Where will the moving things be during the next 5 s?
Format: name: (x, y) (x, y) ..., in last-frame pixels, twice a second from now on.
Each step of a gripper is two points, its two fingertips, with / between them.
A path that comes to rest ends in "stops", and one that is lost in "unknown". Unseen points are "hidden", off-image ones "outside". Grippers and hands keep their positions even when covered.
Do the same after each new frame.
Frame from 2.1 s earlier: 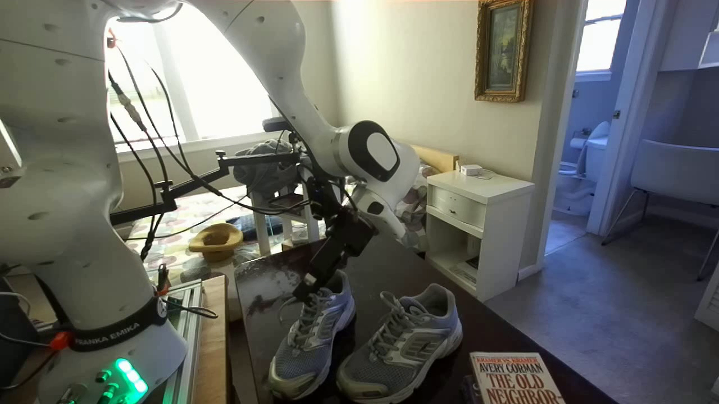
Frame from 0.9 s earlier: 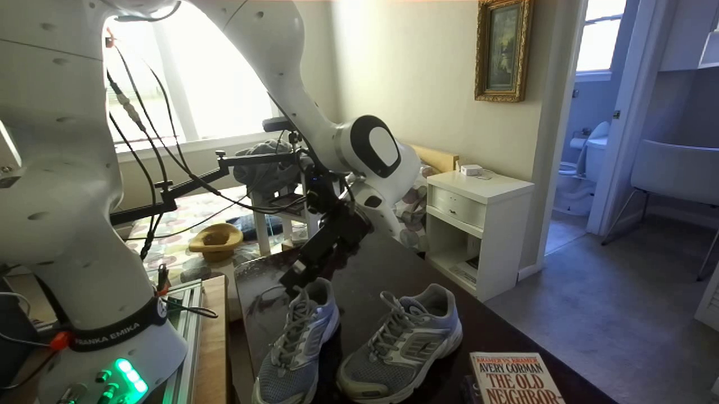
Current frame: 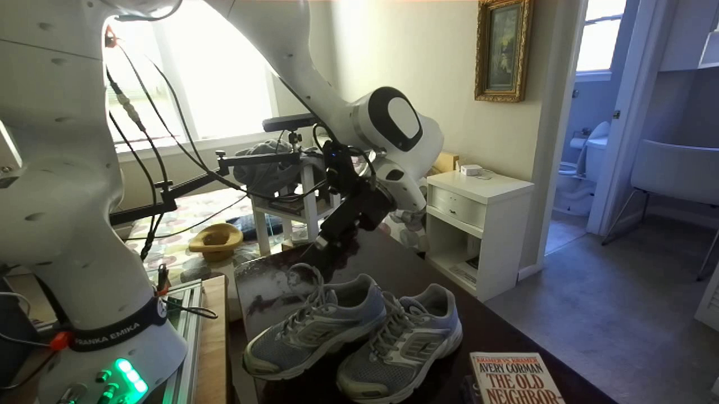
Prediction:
gray and blue sneaker: (316, 328) (307, 327) (312, 323) (311, 320) (320, 321) (333, 322) stops
gripper: (308, 264)/(314, 278) (303, 260)/(311, 273) (308, 263)/(316, 273) (302, 252)/(310, 265) (318, 256)/(326, 266) (325, 262)/(330, 271) (298, 246)/(304, 259) (313, 263)/(320, 271) (318, 283)/(325, 285) (309, 290)/(313, 293) (304, 289)/(307, 293)

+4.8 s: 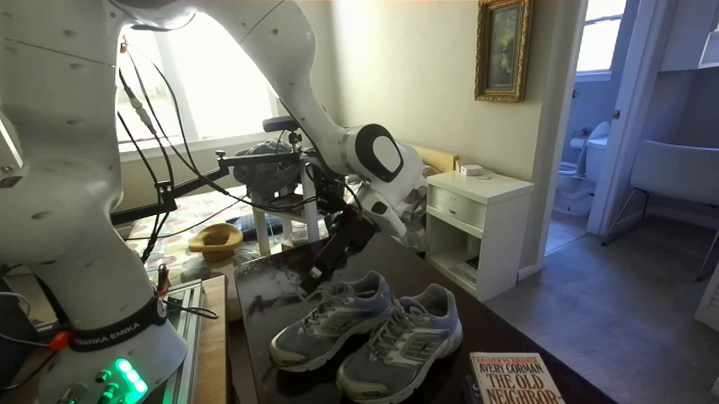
gripper: (306, 290)/(308, 293) (305, 288)/(307, 291) (320, 295)/(322, 294) (303, 295)/(306, 291) (306, 303)/(309, 296) (318, 309)/(321, 299) (322, 306)/(324, 297) (331, 297)/(334, 291) (316, 293)/(321, 290) (311, 295)/(317, 293) (317, 302)/(321, 298)

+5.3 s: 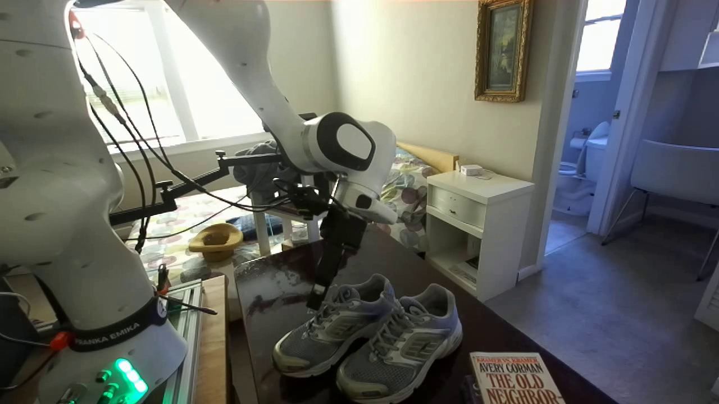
gripper: (314, 308)/(319, 303) (310, 318)/(315, 318) (310, 330)/(320, 333) (314, 318)/(329, 323) (315, 282)/(326, 284) (302, 288)/(310, 287) (314, 303)/(318, 295) (328, 307)/(332, 295) (334, 306)/(340, 292) (331, 295)/(340, 282) (333, 281)/(339, 267)

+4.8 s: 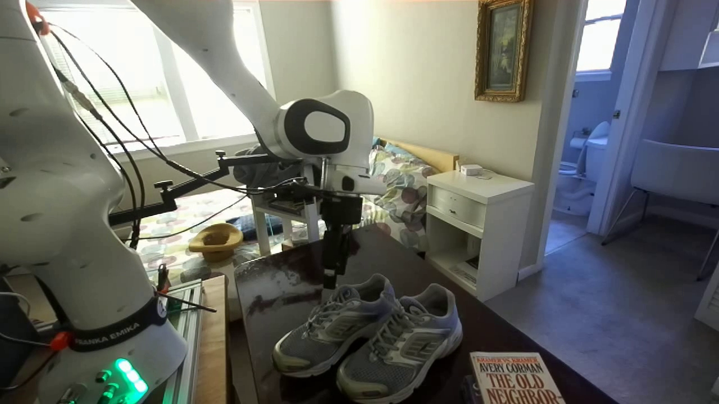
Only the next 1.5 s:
gripper: (331, 288)/(341, 275) (335, 270)/(331, 253) (319, 253)/(309, 236) (310, 240)/(302, 225)

